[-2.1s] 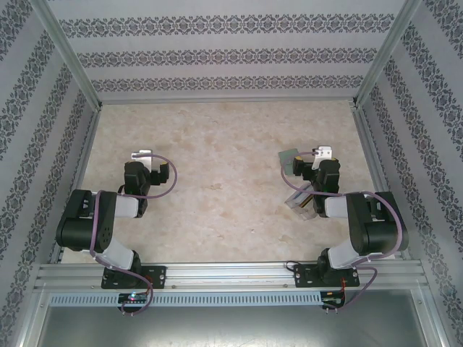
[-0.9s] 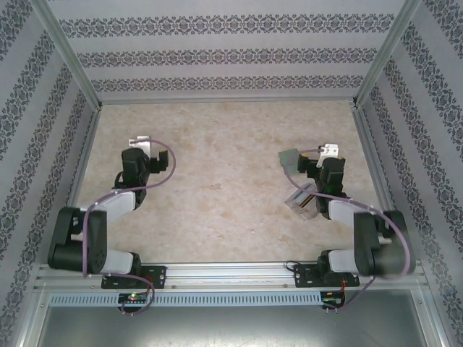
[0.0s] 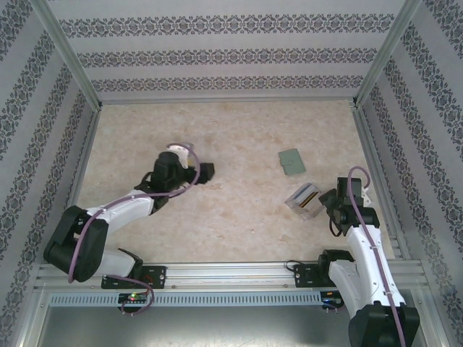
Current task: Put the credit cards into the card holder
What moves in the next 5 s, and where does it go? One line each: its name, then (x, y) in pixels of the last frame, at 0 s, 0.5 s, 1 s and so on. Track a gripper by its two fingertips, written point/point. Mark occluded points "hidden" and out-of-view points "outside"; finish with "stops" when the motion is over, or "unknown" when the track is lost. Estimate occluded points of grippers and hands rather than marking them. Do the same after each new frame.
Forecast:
clear plastic card stand: (305, 201) (305, 201) (272, 188) (236, 154) stops
green card holder wallet: (292, 162) (292, 162) (292, 162) (292, 162) (292, 162) (292, 162) (292, 161) (281, 163) (268, 190) (264, 191) (252, 192)
orange credit card: (308, 200) (308, 200) (275, 187) (236, 153) stops
robot's left gripper: (190, 162)/(211, 164) (205, 174)/(225, 182) (194, 170)/(217, 177) (189, 168)/(212, 174) (188, 168)/(212, 174) (189, 169)/(212, 174) (186, 170)/(210, 175) (188, 170)/(212, 175) (204, 176)/(224, 185) (210, 178)/(230, 187) (215, 183)/(234, 189)
robot's right gripper: (328, 199)/(339, 216) (320, 208)/(323, 212) (288, 190)/(289, 190) (248, 152)/(251, 152) (263, 145)/(275, 148) (286, 160)/(297, 167) (288, 159)/(292, 166) (279, 162)/(283, 164) (269, 189)/(276, 188) (264, 193)/(270, 193) (249, 189)/(255, 186)

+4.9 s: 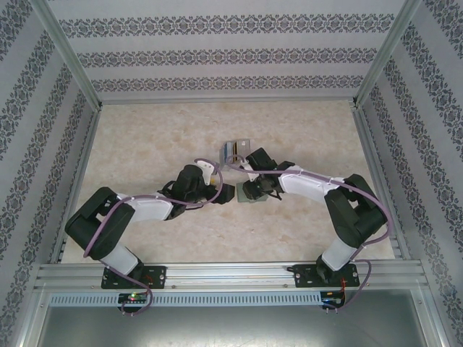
green card holder wallet: (252, 192) (252, 192) (250, 190) (248, 191) (248, 194) (257, 193) (260, 190) (259, 191) (261, 191) (269, 190) (262, 187)
robot's left gripper: (215, 182)/(234, 188) (216, 180)/(234, 185) (215, 178)/(231, 183) (215, 183)/(230, 185) (221, 182)/(236, 186) (234, 184)/(247, 191) (234, 189)/(245, 193) (230, 189)/(241, 192) (199, 181)/(212, 179) stops
robot's right gripper: (249, 191)/(254, 189) (252, 187)/(261, 187) (251, 192)/(253, 191) (243, 183)/(243, 182) (250, 187)/(250, 187) (255, 177)/(256, 177) (278, 177)/(288, 177) (251, 187)/(266, 192) (248, 192)/(266, 194) (261, 192)/(270, 192) (258, 188)/(259, 188)

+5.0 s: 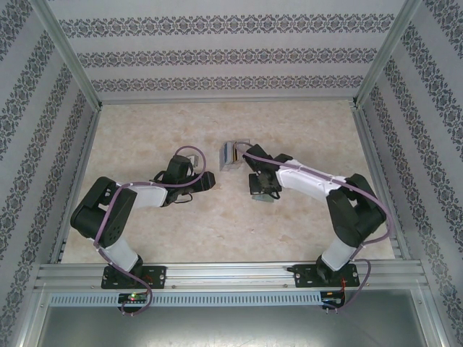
green card holder wallet: (263, 187) (237, 189) (250, 186) (243, 187) (240, 188) (237, 189) (237, 189) (236, 189) (234, 189) (232, 190) (228, 190)
robot's left gripper: (200, 182)/(213, 179) (200, 182)/(213, 179) (205, 181)/(218, 179) (194, 180)/(210, 177) (201, 181)/(216, 178) (217, 179)/(231, 178) (216, 181)/(227, 179) (211, 181)/(217, 178) (202, 176)/(208, 174) (189, 178)/(197, 173) (186, 182)/(195, 177)
robot's right gripper: (261, 188)/(262, 188) (237, 188)/(239, 188) (250, 187)/(251, 187) (233, 186)/(234, 187) (248, 193)/(251, 194) (242, 188)/(249, 189) (240, 188)/(247, 190) (236, 186)/(242, 188) (230, 185)/(238, 187) (223, 185)/(231, 186) (213, 195)/(222, 193)

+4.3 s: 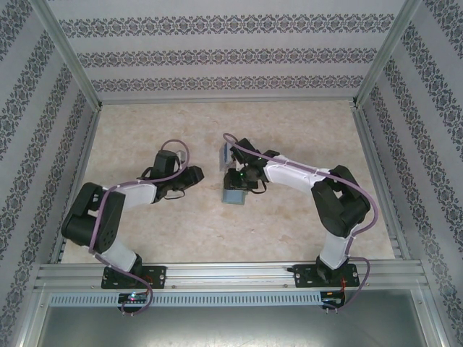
green card holder wallet: (234, 189) (230, 190) (225, 190) (222, 191) stops
robot's left gripper: (196, 179)/(203, 175) (185, 180)/(194, 174) (193, 186)/(201, 181) (199, 185)/(202, 183) stops
robot's right gripper: (228, 187)/(236, 187) (213, 190)/(223, 189) (215, 199)/(224, 196) (219, 190)/(231, 187) (228, 191)/(239, 190) (225, 193)/(237, 192) (228, 193)/(240, 192) (229, 195)/(236, 194) (223, 193)/(228, 192) (216, 192)/(223, 191) (214, 191)/(220, 191)

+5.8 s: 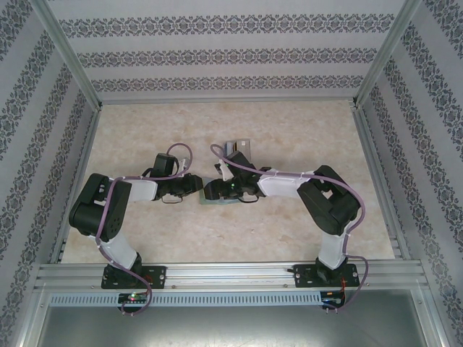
robot's right gripper: (206, 195)/(218, 195) (211, 196)/(223, 194) (208, 198)/(224, 194) (210, 198)/(223, 194) (214, 195)/(222, 193) (214, 193)/(221, 192) (213, 192)/(220, 192) (231, 186)/(243, 185) (239, 170)/(253, 170) (233, 147)/(247, 149) (230, 147)/(242, 149)

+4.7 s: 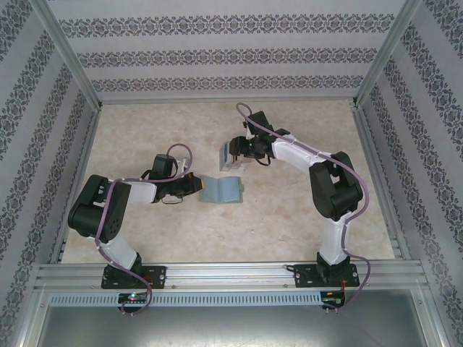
robot's right gripper: (233, 150)/(247, 152) (229, 147)/(242, 149) (223, 148)/(233, 152) (228, 150)/(231, 151) (229, 151)/(230, 151) (233, 150)/(233, 150) (237, 152)/(238, 152) (236, 150)/(237, 150) (239, 148)/(240, 148) (246, 143)/(246, 143) (245, 151)/(245, 151)

